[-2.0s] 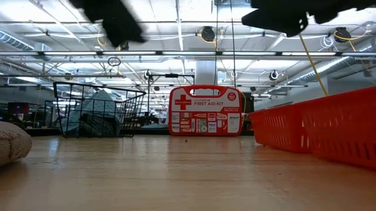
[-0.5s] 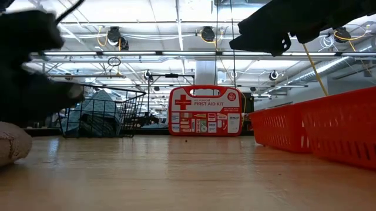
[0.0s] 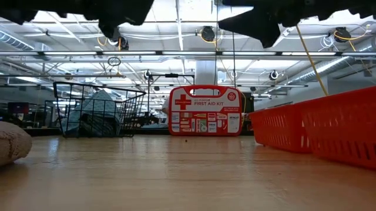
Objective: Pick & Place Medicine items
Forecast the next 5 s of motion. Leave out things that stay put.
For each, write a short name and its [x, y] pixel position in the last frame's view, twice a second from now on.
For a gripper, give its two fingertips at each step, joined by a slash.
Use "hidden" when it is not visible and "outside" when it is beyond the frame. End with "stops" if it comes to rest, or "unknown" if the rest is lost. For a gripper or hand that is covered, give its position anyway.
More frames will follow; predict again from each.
black bandage roll: [126, 7] [146, 11] [166, 14] [169, 18] [170, 21] hidden hidden hidden hidden [353, 49] [349, 57]
robot's left gripper: [149, 7]/outside [176, 10]/[177, 1] [191, 19]/[194, 12] [191, 27]/[193, 18] [190, 33]/[192, 24] [188, 31]/[189, 17] [186, 44]/[188, 32] [186, 47]/[189, 36] stops
robot's right gripper: [223, 4]/[223, 25] outside/[205, 10] outside/[189, 3] [182, 6]/[189, 16] [184, 11]/[187, 14] outside outside outside [355, 13]/[356, 22] [340, 29]/[343, 50] [338, 27]/[340, 53]

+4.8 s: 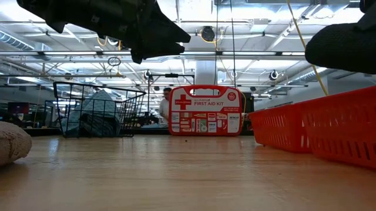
black bandage roll: [351, 48] [345, 72] [348, 107] [349, 129] stops
tan bandage roll: [5, 144] [5, 144] [5, 144] [5, 144] [5, 144] [29, 142] [91, 140] [144, 136] [157, 137] [161, 138] [168, 137]
robot's left gripper: [186, 49]/[189, 38] [186, 49]/[189, 38] [185, 51]/[188, 41] [185, 51]/[188, 41] [100, 22]/outside outside [33, 134]/outside [136, 123]/[135, 127] [150, 103]/[134, 110] [158, 127]/[141, 144] [166, 136]/[154, 148]
robot's right gripper: [338, 26]/[340, 51] [338, 21]/[342, 58] outside/[339, 27] outside outside [242, 1]/[242, 19] outside outside outside stops

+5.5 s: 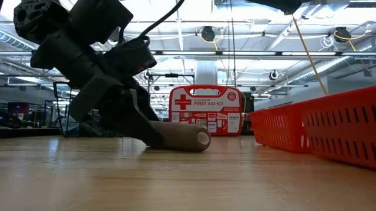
black bandage roll: [349, 129] [349, 129] [349, 129] [349, 129] [349, 129] [349, 129] [349, 129] [349, 129] [345, 129] [341, 129] [340, 130]
tan bandage roll: [176, 136] [180, 112] [185, 88] [187, 73] [187, 72] [186, 72] [189, 26] [266, 5] [317, 34] [357, 72] [372, 82]
red plastic basket: [355, 128] [355, 128] [355, 128] [355, 128] [355, 128] [355, 128] [355, 128] [355, 128] [351, 127] [345, 126] [344, 127]
robot's left gripper: [168, 133]/[161, 142] [170, 85]/[170, 82] [171, 69]/[171, 65] [169, 80]/[170, 78] [167, 76]/[168, 72] [168, 75]/[169, 71] [166, 33]/[166, 27] outside outside outside outside
robot's right gripper: outside outside outside/[233, 4] [196, 3]/[198, 17] [188, 61]/[189, 65] [191, 66]/[191, 68] [206, 44]/[206, 46] [264, 2]/[266, 6] [361, 11]/[364, 16] outside [368, 46]/outside

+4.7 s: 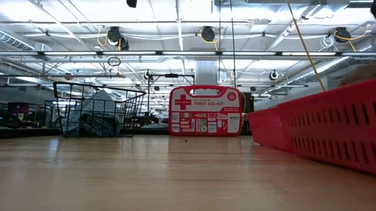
tan bandage roll: [370, 87] [374, 79] hidden hidden hidden hidden hidden hidden hidden hidden hidden
robot's left gripper: outside outside outside [105, 7]/[103, 3] [88, 19]/[85, 14] [81, 29]/[79, 25] [84, 45]/[81, 42] [84, 46]/[82, 44] [84, 54]/[83, 51] stops
robot's right gripper: [375, 59]/outside [350, 17]/[364, 51] outside [271, 10]/[271, 24] [279, 1]/[272, 16] [290, 24]/[286, 36] [289, 53]/[286, 61] [290, 63]/[287, 69] stops

